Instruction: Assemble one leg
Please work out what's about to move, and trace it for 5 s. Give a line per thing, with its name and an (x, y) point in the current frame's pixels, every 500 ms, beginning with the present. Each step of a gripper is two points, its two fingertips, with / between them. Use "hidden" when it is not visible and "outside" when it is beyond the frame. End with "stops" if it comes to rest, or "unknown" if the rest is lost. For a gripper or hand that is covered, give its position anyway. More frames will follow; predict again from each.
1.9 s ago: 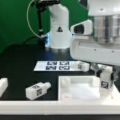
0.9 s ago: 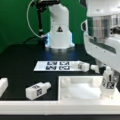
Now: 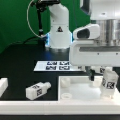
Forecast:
white table leg with markers: (109, 84) (107, 84) (106, 84) (107, 84) (108, 84) (108, 84) (107, 84) (107, 85) stops
gripper: (95, 80)/(119, 81) (102, 80)/(113, 81) (105, 79)/(111, 82) (109, 79)/(112, 83) (98, 77)/(118, 82) (96, 79)/(119, 81) (103, 79)/(113, 81) (105, 79)/(111, 82) (105, 78)/(111, 84) (96, 79)/(117, 83) (97, 81)/outside

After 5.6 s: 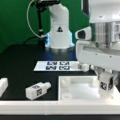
gripper: (103, 81)/(112, 83) (108, 80)/(112, 84) (100, 80)/(115, 85) (95, 82)/(117, 85) (98, 82)/(114, 84) (104, 82)/(111, 85) (110, 82)/(110, 87) (101, 80)/(115, 87) (97, 81)/(118, 86) (102, 82)/(111, 85) (105, 82)/(107, 86)

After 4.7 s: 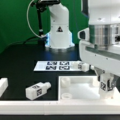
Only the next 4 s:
gripper: (103, 82)/(110, 85) (108, 81)/(107, 85) (103, 79)/(110, 87) (100, 79)/(117, 85) (97, 81)/(118, 84) (103, 81)/(112, 84) (106, 81)/(109, 85) (108, 81)/(107, 85) (110, 77)/(108, 83)

